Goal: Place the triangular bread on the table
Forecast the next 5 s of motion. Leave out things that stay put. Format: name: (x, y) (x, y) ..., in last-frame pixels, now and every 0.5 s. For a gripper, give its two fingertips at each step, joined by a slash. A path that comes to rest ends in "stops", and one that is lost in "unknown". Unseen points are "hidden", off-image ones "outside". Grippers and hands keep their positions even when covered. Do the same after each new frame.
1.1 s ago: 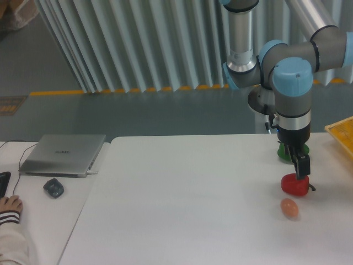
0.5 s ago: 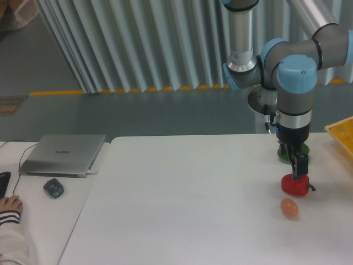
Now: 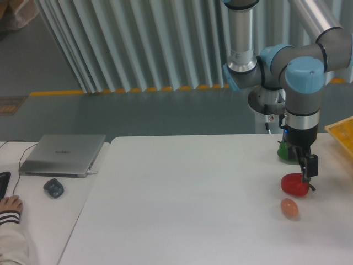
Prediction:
gripper: (306, 181)/(292, 159) (320, 180)/(303, 159) (349, 180)/(328, 160) outside/(352, 158) outside outside outside outside outside outside (352, 171)/(345, 163)

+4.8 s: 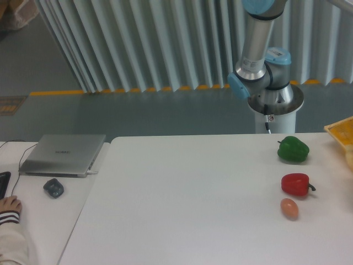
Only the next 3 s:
triangular bread: (352, 160) (325, 181) (330, 197) (331, 208) (323, 216) (316, 223) (316, 223)
gripper: outside (330, 181)/(323, 173) (340, 202)/(331, 194) (338, 210)/(329, 203) (338, 215)/(321, 199) (334, 205)/(312, 182) (315, 190)/(298, 166)

